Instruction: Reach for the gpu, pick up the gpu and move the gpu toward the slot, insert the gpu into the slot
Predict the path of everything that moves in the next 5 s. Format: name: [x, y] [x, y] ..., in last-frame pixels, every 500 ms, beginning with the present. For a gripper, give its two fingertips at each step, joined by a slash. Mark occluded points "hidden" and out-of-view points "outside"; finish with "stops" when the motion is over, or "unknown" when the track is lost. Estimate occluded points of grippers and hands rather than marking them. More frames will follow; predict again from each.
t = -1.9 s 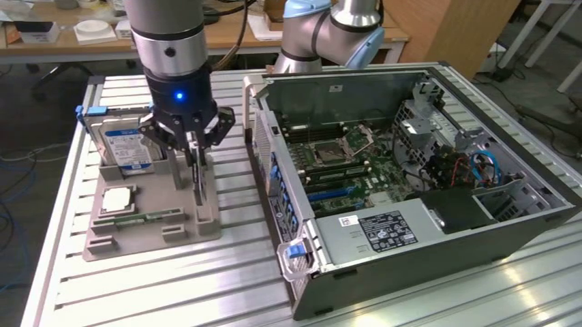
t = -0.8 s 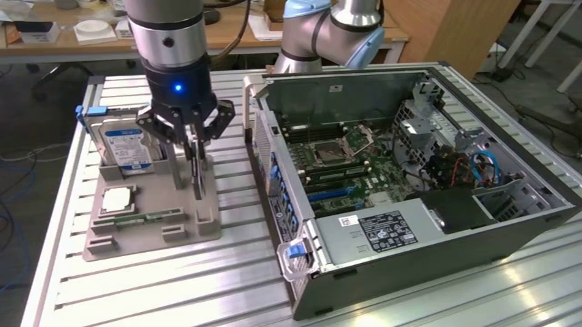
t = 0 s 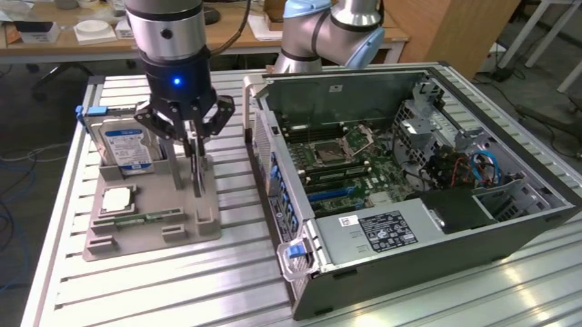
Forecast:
graphics card: [195, 161] [195, 156] [194, 150] [193, 143] [192, 137] [191, 131] [190, 124] [188, 116] [187, 108] [185, 100] [185, 93]
gripper: [201, 155]/[191, 156] [201, 151]/[190, 152] [200, 144]/[189, 145] [199, 138]/[188, 139] [198, 132]/[187, 133] [197, 127]/[186, 128] [196, 121]/[185, 122] [195, 113]/[183, 114] [194, 105]/[182, 106] [193, 98]/[181, 99] [192, 92]/[179, 93]

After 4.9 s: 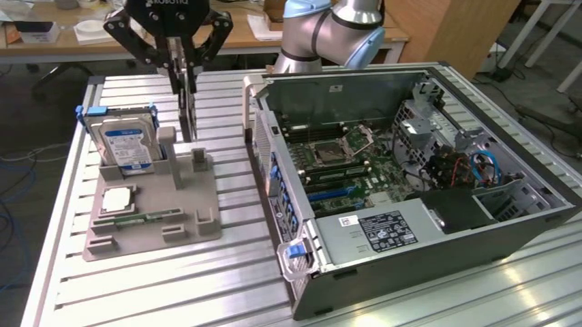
graphics card: [185, 94] [186, 91] [189, 90] [195, 89] [202, 89] [209, 88] [217, 88] [224, 88] [232, 87] [238, 87] [245, 87]
gripper: [192, 93]/[180, 94] [191, 89]/[179, 89] [196, 88]/[183, 89] [202, 87]/[189, 88] [207, 87]/[195, 88] [214, 87]/[202, 87] [219, 86]/[207, 87] [226, 86]/[214, 87] [234, 86]/[222, 86] [242, 85]/[230, 86] [248, 85]/[236, 85]

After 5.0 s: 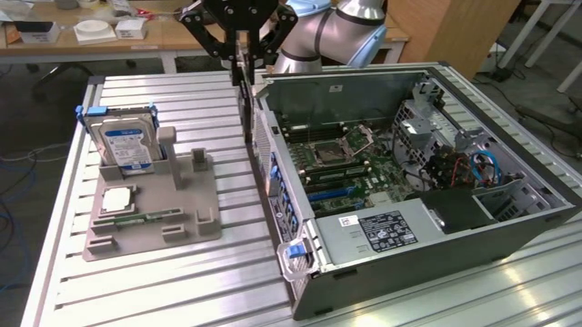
graphics card: [245, 87] [251, 87] [256, 87] [260, 87] [265, 88] [270, 88] [275, 88] [280, 89] [285, 89] [290, 89] [295, 89]
gripper: [248, 85]/[236, 85] [254, 84]/[243, 85] [259, 84]/[248, 85] [264, 85]/[252, 86] [268, 86]/[256, 87] [271, 88]/[260, 88] [276, 88]/[265, 88] [282, 87]/[271, 88] [288, 87]/[277, 87] [292, 86]/[281, 87] [297, 86]/[286, 87]

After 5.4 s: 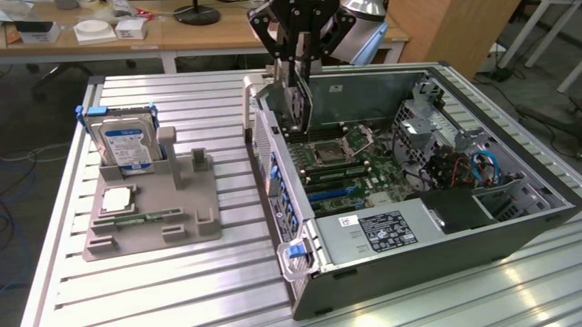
graphics card: [298, 88] [303, 88] [307, 87] [311, 87] [315, 86] [317, 86] [319, 86] stops
gripper: [301, 86]/[290, 86] [306, 85]/[295, 86] [310, 85]/[299, 86] [313, 85]/[303, 86] [317, 85]/[307, 85] [320, 85]/[310, 85] [322, 85]/[312, 85] [324, 85]/[313, 86] [325, 85]/[315, 86] stops

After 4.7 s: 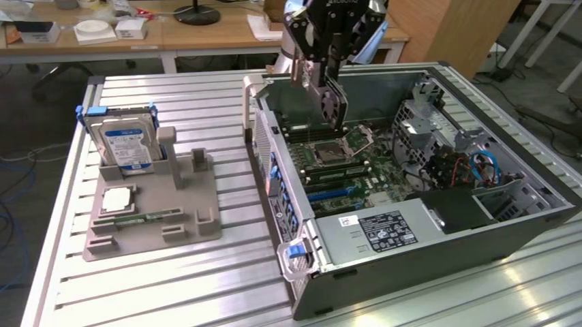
gripper: [328, 85]/[318, 86] [330, 85]/[320, 86] [331, 84]/[322, 86] [332, 84]/[323, 86] [333, 85]/[324, 87] [333, 85]/[325, 87] [334, 85]/[326, 88] [337, 86]/[329, 89] [339, 86]/[331, 89] stops

